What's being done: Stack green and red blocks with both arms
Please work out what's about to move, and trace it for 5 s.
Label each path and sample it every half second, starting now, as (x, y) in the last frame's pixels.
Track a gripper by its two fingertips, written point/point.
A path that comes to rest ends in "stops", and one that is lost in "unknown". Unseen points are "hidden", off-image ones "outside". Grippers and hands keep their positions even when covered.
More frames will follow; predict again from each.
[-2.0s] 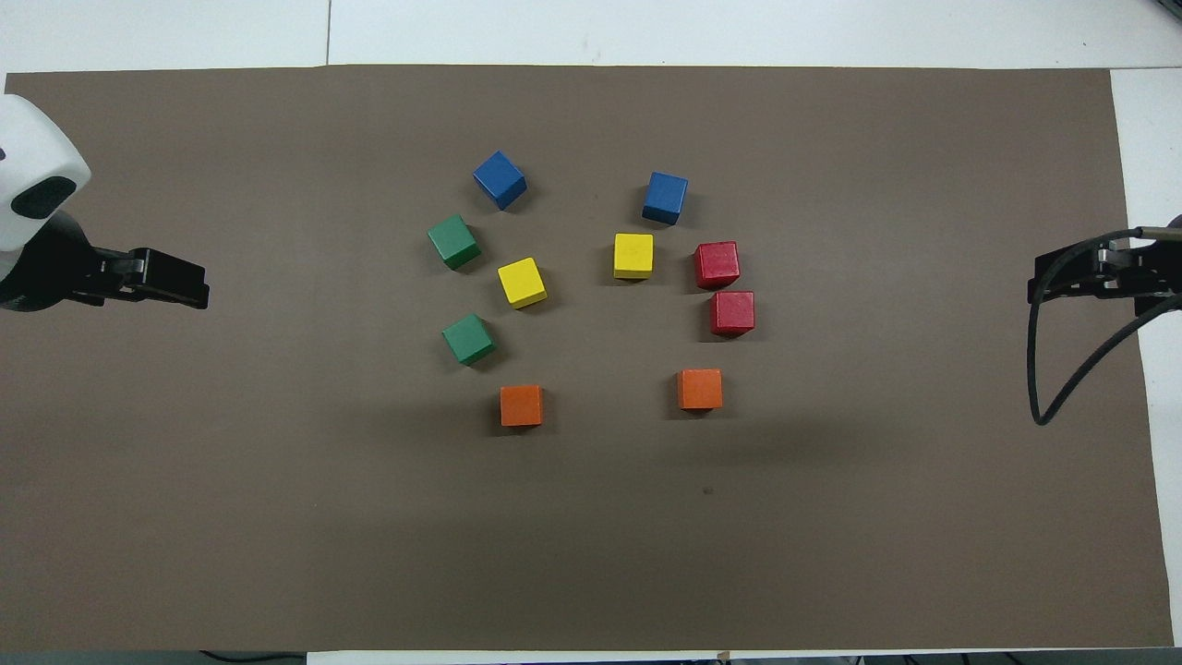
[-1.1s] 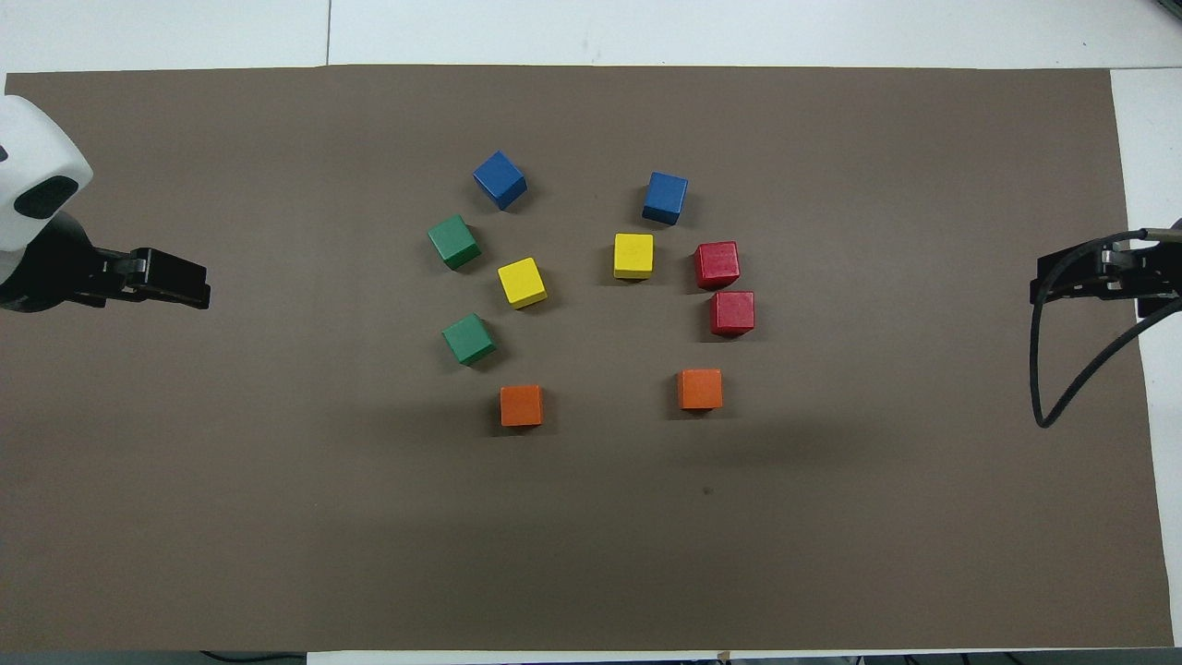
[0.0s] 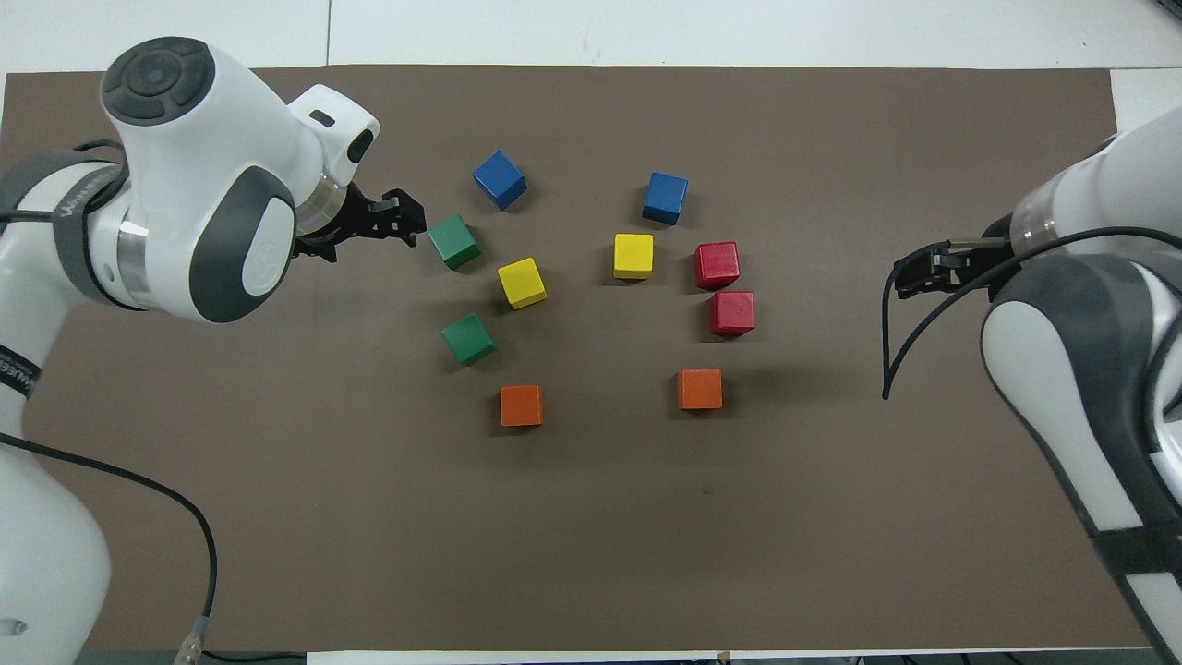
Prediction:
green block: (469, 340) (469, 340) (469, 340) (469, 340) (469, 340) (469, 340) (469, 340) (469, 340) (471, 340) (426, 328) (297, 308)
red block: (731, 312) (731, 312) (731, 312) (731, 312) (731, 312) (731, 312) (731, 312) (731, 312) (731, 312) hidden (864, 255)
robot's left gripper: (405, 235)/(332, 250) (461, 245)/(393, 270) (459, 258)/(395, 288) (468, 273)/(407, 304) (483, 288)/(422, 317) (488, 301)/(427, 327) (490, 310)/(430, 335) (497, 320)/(437, 345) (488, 326)/(453, 340) (452, 314)/(414, 326) (307, 297)/(267, 302)
robot's right gripper: (989, 293)/(905, 290) (859, 311)/(786, 306) (826, 324)/(754, 320) (805, 328)/(734, 326) (794, 326)/(726, 323) (776, 327)/(710, 326) (765, 328)/(700, 328) (766, 325)/(702, 324) (752, 327)/(715, 327) (766, 321)/(727, 319) (871, 278)/(829, 281)

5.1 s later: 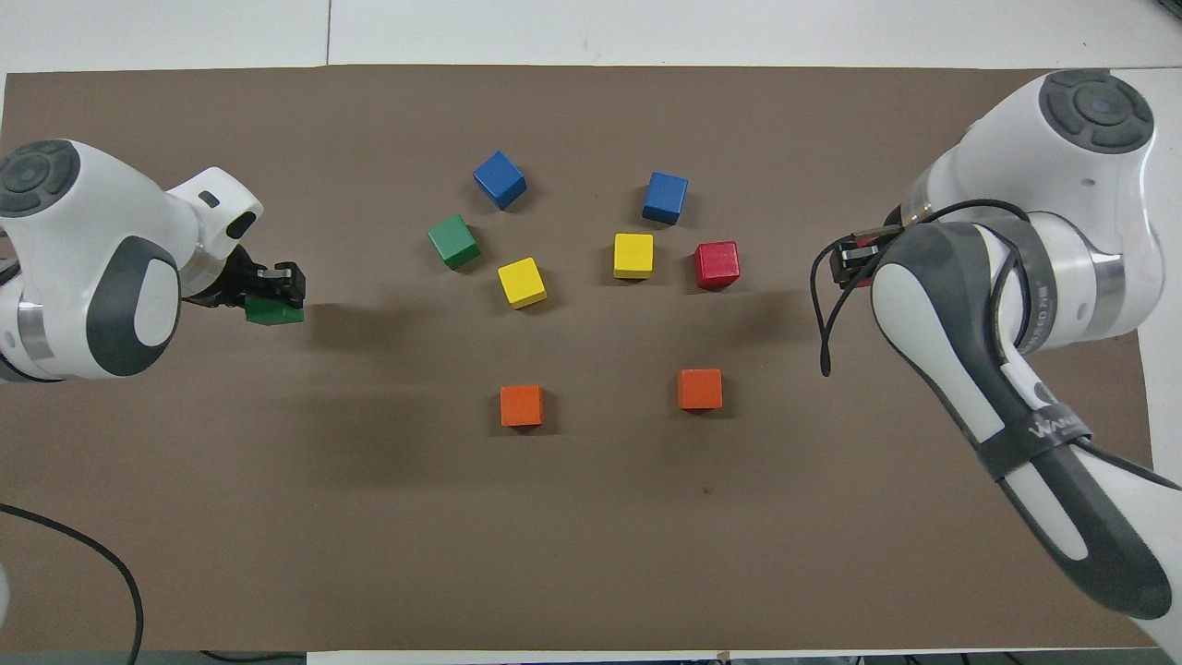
green block: (273, 305) (238, 292) stops
red block: (864, 255) (911, 279) (929, 303) (930, 309) (924, 309) (918, 308) (914, 308) (914, 308) (914, 308) (914, 308) hidden
robot's left gripper: (290, 296)/(250, 300) (259, 283)/(221, 285) (247, 281)/(210, 281) (251, 282)/(214, 281) (252, 283)/(215, 284) (262, 279)/(205, 284) (256, 249)/(189, 256) (330, 208)/(264, 232) (441, 194)/(378, 228) (474, 194)/(414, 224) (468, 193)/(407, 223)
robot's right gripper: (889, 276)/(847, 282) (938, 296)/(898, 302) (953, 321)/(915, 323) (948, 324)/(910, 326) (942, 323)/(905, 323) (936, 322)/(899, 323) (932, 321)/(896, 322) (941, 320)/(888, 321) (945, 307)/(879, 307) (938, 268)/(865, 273) (838, 273)/(764, 284)

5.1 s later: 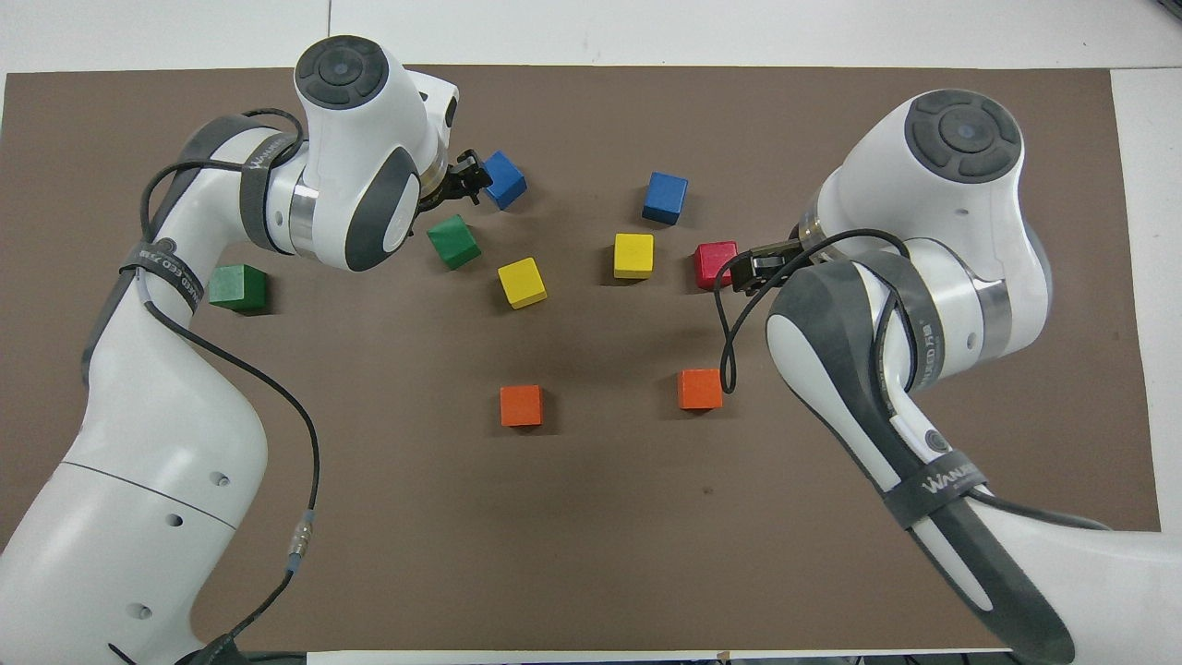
green block: (454, 242) (454, 242) (454, 242) (454, 242) (454, 242) (454, 242) (440, 240) (367, 234) (259, 232) (204, 245) (192, 267)
red block: (717, 264) (717, 264) (717, 264) (717, 264) (717, 264) (717, 264) (717, 264) (717, 264) (717, 264) (721, 259) (756, 238)
robot's left gripper: (469, 195)/(409, 225) (475, 209)/(416, 237) (478, 214)/(421, 242) (482, 222)/(425, 249) (482, 222)/(426, 249) (475, 228)/(435, 247) (466, 232)/(433, 248) (381, 220)/(342, 231) (277, 223)/(236, 226) (224, 243)/(184, 243) (220, 260)/(181, 264)
robot's right gripper: (824, 277)/(750, 287) (807, 273)/(735, 281) (799, 270)/(730, 277) (808, 272)/(737, 278) (812, 257)/(742, 260) (802, 244)/(731, 246) (764, 257)/(698, 262) (758, 260)/(694, 266) (748, 269)/(685, 276) (737, 275)/(697, 279) (771, 252)/(732, 253)

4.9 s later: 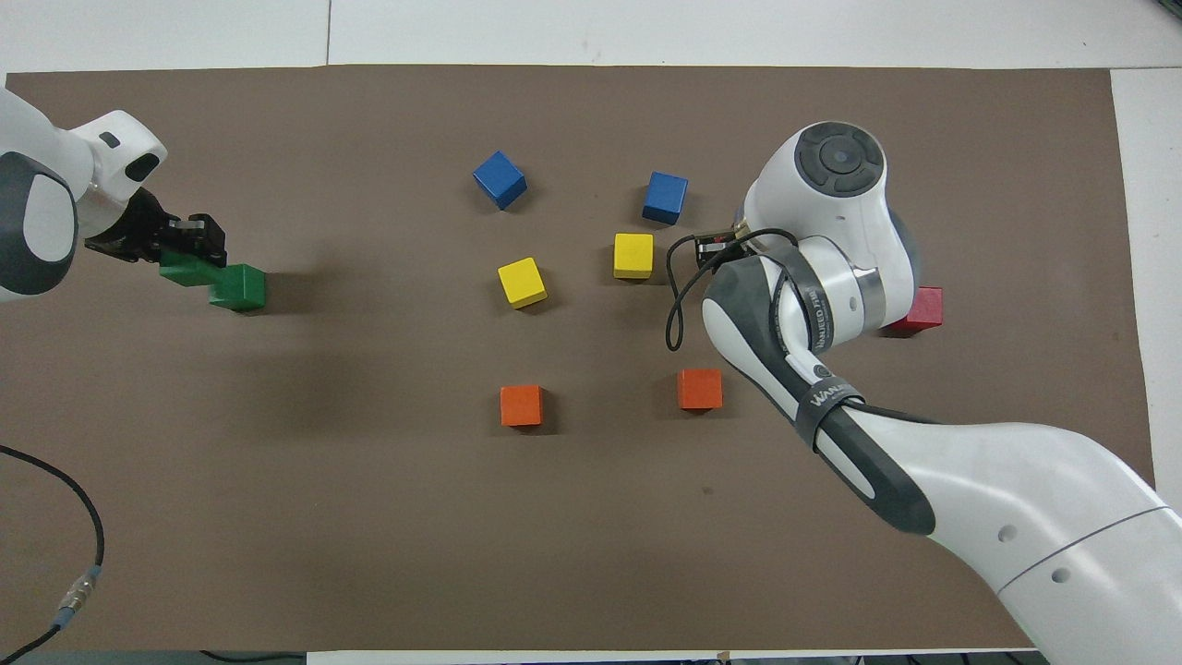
green block: (190, 264) (200, 275) (212, 275) stops
red block: (730, 249) (840, 206) (912, 251) (957, 284) (949, 291) (938, 298) stops
robot's left gripper: (215, 256)/(176, 260) (226, 266)/(187, 270) (235, 264)/(196, 267) (234, 264)/(195, 267) (233, 266)/(195, 270) (235, 268)/(196, 272) (236, 271)/(197, 274) (245, 267)/(178, 273) (213, 264)/(140, 270) (157, 290)/(71, 297) (153, 313)/(64, 319)
robot's right gripper: (751, 267)/(714, 269) (863, 226)/(821, 232) (928, 268)/(886, 274) (972, 300)/(930, 300) (964, 307)/(923, 306) (953, 313)/(913, 312) stops

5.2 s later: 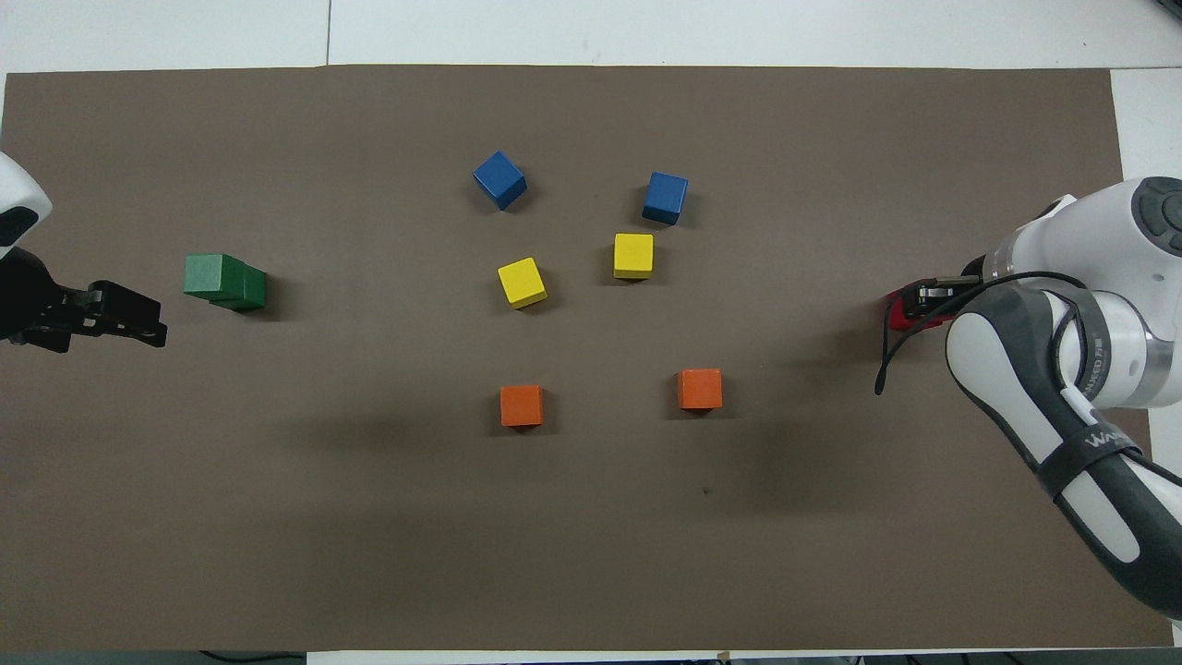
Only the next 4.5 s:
robot's left gripper: (153, 333)/(62, 340) (155, 314)/(60, 320) (175, 307)/(84, 314) (190, 304)/(99, 309) (180, 297)/(86, 301) stops
robot's right gripper: (951, 314)/(909, 313) (960, 313)/(904, 311) (983, 288)/(912, 285) (1042, 220)/(959, 219) (1109, 277)/(1013, 276) (1120, 289)/(1019, 289) (1146, 304)/(1047, 299) (1149, 307)/(1049, 302) outside/(1084, 302) outside/(1091, 302)

